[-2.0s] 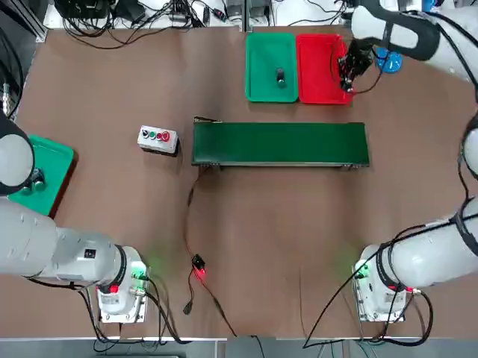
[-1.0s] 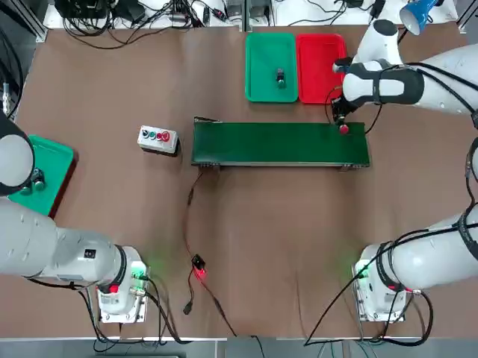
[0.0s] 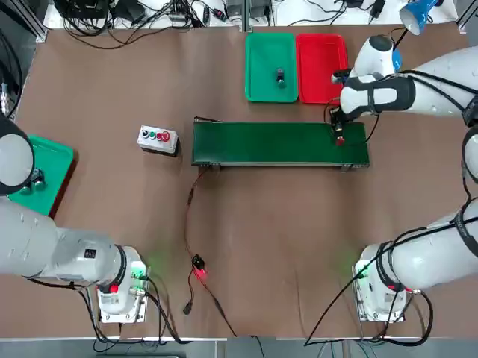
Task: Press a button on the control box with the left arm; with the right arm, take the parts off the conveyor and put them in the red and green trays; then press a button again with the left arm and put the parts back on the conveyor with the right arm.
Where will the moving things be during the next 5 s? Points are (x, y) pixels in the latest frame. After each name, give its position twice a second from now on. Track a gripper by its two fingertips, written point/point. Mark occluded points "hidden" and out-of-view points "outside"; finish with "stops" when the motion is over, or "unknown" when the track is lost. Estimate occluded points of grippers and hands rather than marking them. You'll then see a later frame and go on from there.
right gripper: (334, 132)/(342, 131) (331, 122)/(341, 121) (320, 79)/(329, 78) (295, 60)/(304, 60) (279, 59)/(289, 59) (274, 66)/(285, 66) (275, 74)/(285, 74) stops

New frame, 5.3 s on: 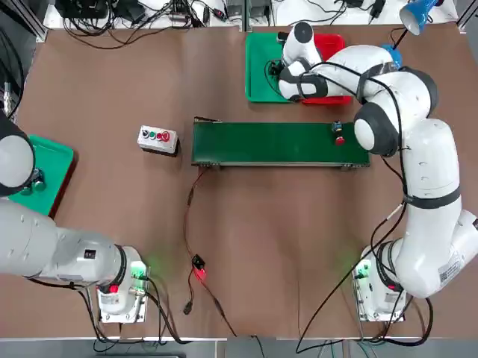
green push button part: hidden hidden hidden hidden hidden hidden hidden (281, 69) (279, 75) (269, 107) (260, 126)
right gripper: (275, 77)/(285, 77) (275, 77)/(285, 77) (275, 77)/(285, 77) (275, 77)/(285, 77) (275, 77)/(285, 77) (276, 77)/(285, 77) (276, 74)/(285, 74) (276, 67)/(285, 67) (274, 73)/(282, 73) (264, 105)/(273, 105) (256, 123)/(264, 123)

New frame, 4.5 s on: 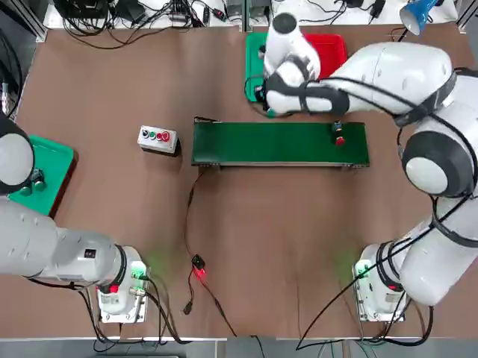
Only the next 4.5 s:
green push button part: (269, 107) (260, 126) (256, 137) stops
right gripper: (264, 105)/(273, 105) (256, 123)/(264, 123) (251, 135)/(259, 135) (250, 137)/(258, 137) (249, 137)/(260, 137) (249, 116)/(259, 116) (276, 70)/(287, 70) (318, 24)/(328, 23) outside outside

